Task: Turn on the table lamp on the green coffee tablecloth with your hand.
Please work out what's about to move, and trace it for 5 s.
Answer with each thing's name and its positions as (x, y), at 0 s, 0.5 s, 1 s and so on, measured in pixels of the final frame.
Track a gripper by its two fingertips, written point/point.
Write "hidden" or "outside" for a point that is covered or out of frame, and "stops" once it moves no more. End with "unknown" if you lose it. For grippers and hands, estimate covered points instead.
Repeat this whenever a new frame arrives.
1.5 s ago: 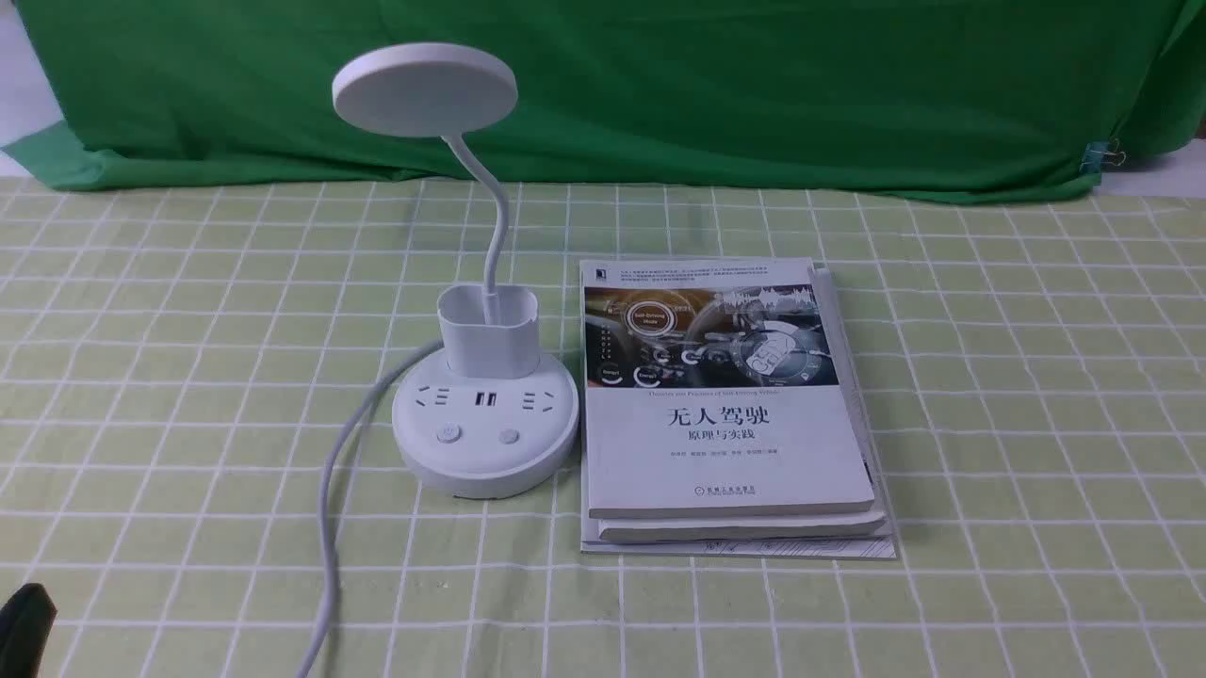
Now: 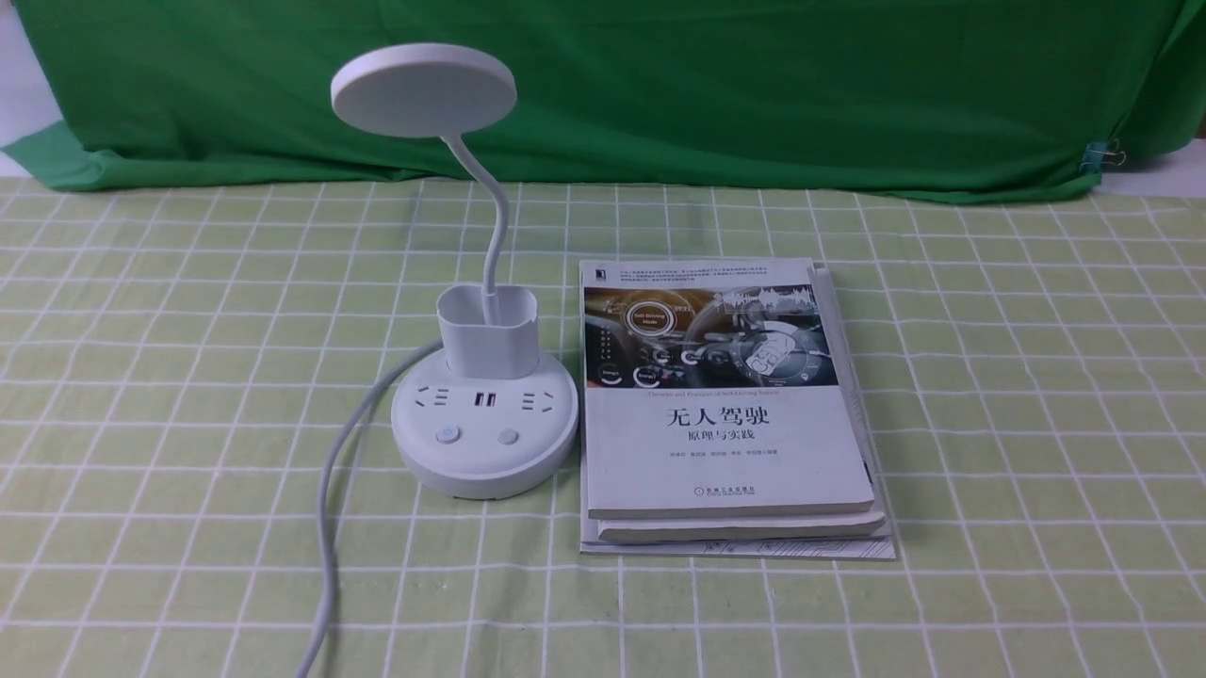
robot's left gripper: outside outside/(1, 264) (292, 455)/(329, 451) (490, 414)/(491, 414) (510, 423)/(511, 424) (519, 422)/(520, 422) (509, 392)/(510, 393) (347, 485)/(349, 485) (155, 530)/(156, 530) (132, 522)/(134, 523) (57, 624)/(59, 624)

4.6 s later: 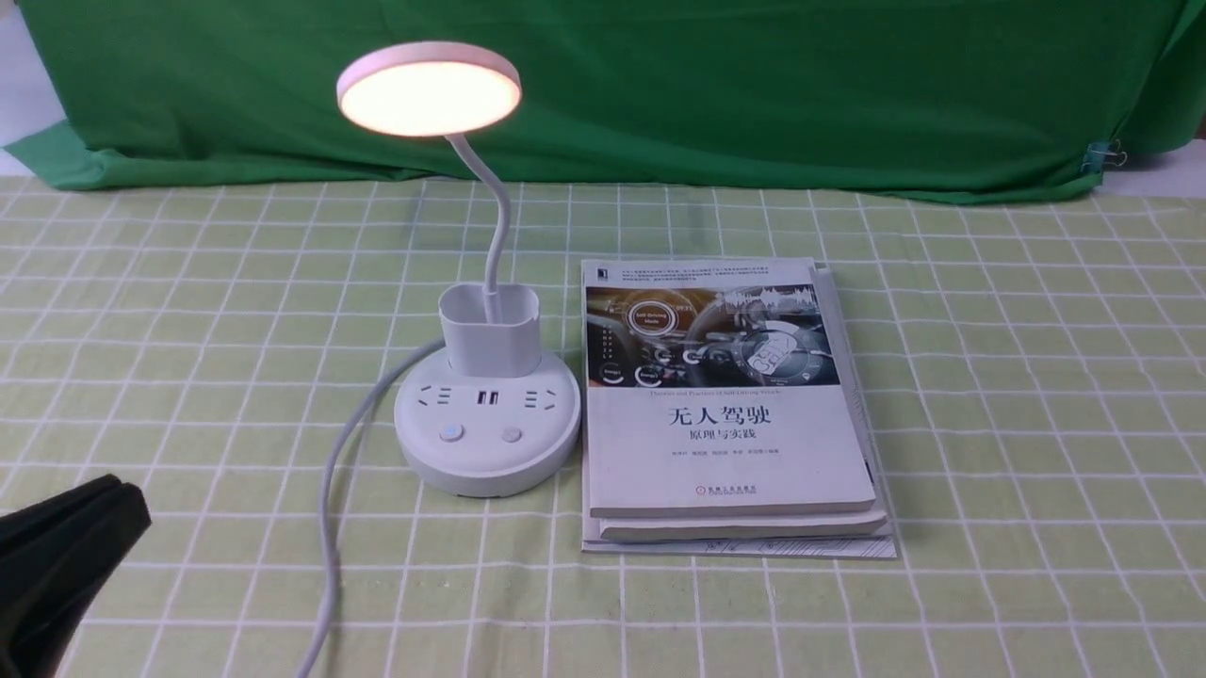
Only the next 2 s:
robot's left gripper: (125, 510)/(126, 511) (51, 626)/(53, 626) (36, 621)/(38, 621) stops

